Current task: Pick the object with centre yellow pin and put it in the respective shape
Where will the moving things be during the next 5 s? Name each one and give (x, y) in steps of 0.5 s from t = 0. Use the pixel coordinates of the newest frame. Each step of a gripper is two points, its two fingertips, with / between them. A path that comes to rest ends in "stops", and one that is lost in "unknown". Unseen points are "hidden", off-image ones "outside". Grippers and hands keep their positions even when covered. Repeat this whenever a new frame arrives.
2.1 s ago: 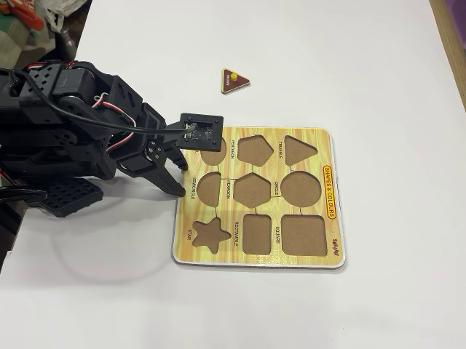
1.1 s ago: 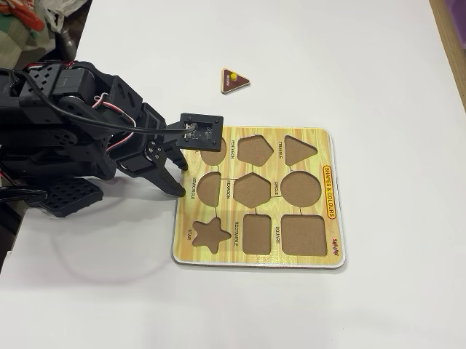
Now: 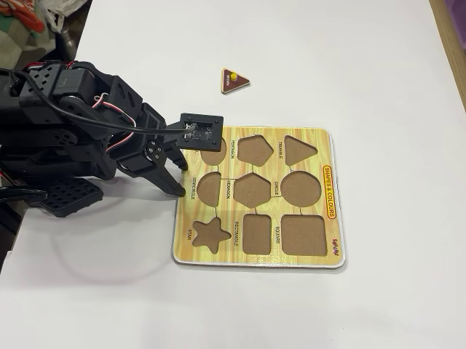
gripper: (181, 177)/(177, 198) (181, 177)/(177, 198) (181, 177)/(177, 198) (181, 177)/(177, 198) (181, 166)/(176, 188) (212, 148)/(204, 170) (218, 102)/(213, 122) (219, 74)/(218, 91) (221, 64)/(222, 81) (231, 67)/(232, 84) (232, 75)/(232, 92)

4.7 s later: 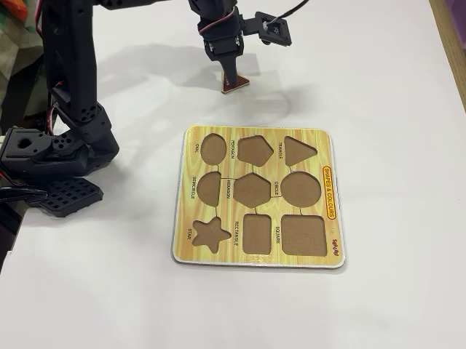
brown triangle piece with yellow pin: (233, 81) (238, 77) (242, 75) (242, 75) (243, 73) (244, 72) (245, 71) (249, 68) stops
gripper: (232, 69)/(233, 85) (233, 76)/(233, 92) (233, 75)/(233, 84) (233, 75)/(233, 84) (236, 69)/(236, 78) (239, 65)/(239, 73) (239, 65)/(239, 73) (245, 61)/(246, 70) (247, 62)/(247, 71) (248, 63)/(248, 71) (254, 56)/(255, 65)

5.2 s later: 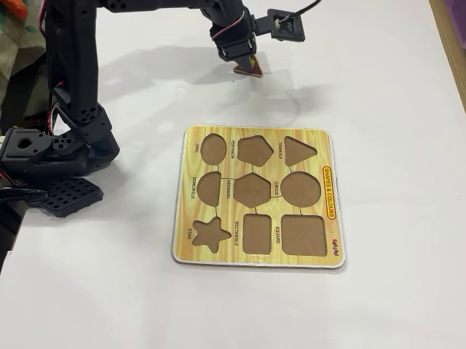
brown triangle piece with yellow pin: (250, 66) (250, 66) (251, 65) (255, 63) (259, 62) (264, 61) (266, 60) (266, 60) (269, 59) stops
gripper: (251, 62)/(251, 69) (250, 63)/(250, 68) (250, 62)/(250, 67) (258, 54)/(258, 59) (258, 64)/(259, 68) (264, 59)/(264, 64) (266, 57)/(267, 67) (267, 57)/(268, 68) (271, 51)/(273, 63) (271, 55)/(272, 66) (271, 55)/(273, 67)

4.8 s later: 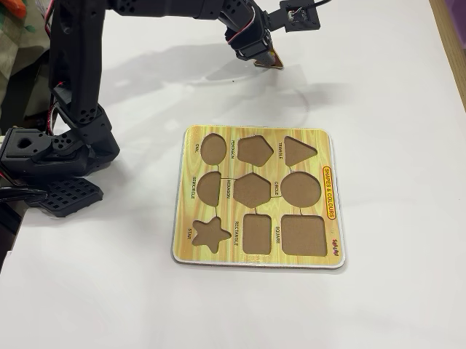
brown triangle piece with yellow pin: (269, 59) (269, 59) (269, 59) (269, 59) (266, 62) (267, 77) (267, 80) (267, 80) (267, 80) (266, 80) (262, 81)
gripper: (271, 55)/(272, 66) (272, 56)/(274, 67) (272, 62)/(273, 70) (272, 63)/(273, 68) (264, 72)/(265, 77) (280, 82)/(283, 87) (296, 97)/(300, 101) (292, 52)/(296, 57) (275, 63)/(278, 68) (273, 74)/(276, 79) (269, 74)/(272, 80)

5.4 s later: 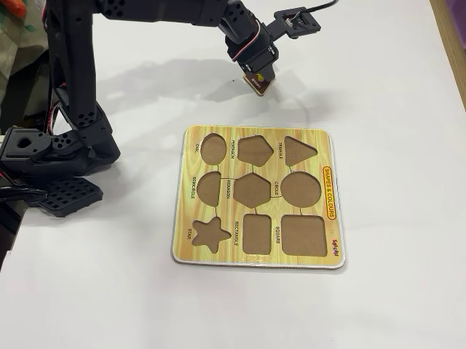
brown triangle piece with yellow pin: (259, 81) (260, 82) (260, 82) (260, 82) (260, 82) (280, 105) (294, 135) (304, 159) (295, 153) (292, 151) (296, 149)
gripper: (267, 72)/(270, 77) (262, 78)/(265, 83) (259, 81)/(262, 86) (259, 81)/(261, 86) (259, 81)/(261, 85) (281, 100)/(283, 104) (302, 135)/(303, 140) (309, 156)/(308, 161) (302, 147)/(301, 152) (294, 145)/(293, 150) (295, 144)/(295, 149)

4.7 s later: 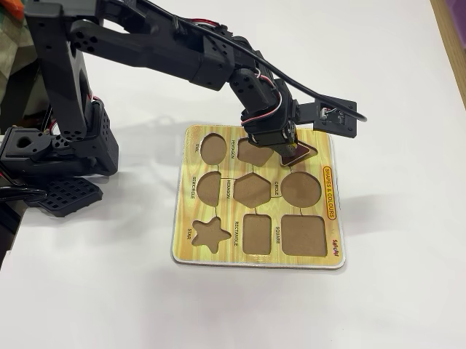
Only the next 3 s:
brown triangle piece with yellow pin: (291, 151) (299, 148) (302, 147) (300, 151) stops
gripper: (294, 145)/(293, 150) (300, 142)/(300, 148) (305, 141)/(304, 146) (305, 141)/(304, 154) (261, 143)/(259, 156) (227, 151)/(224, 164) (213, 176)/(207, 190)

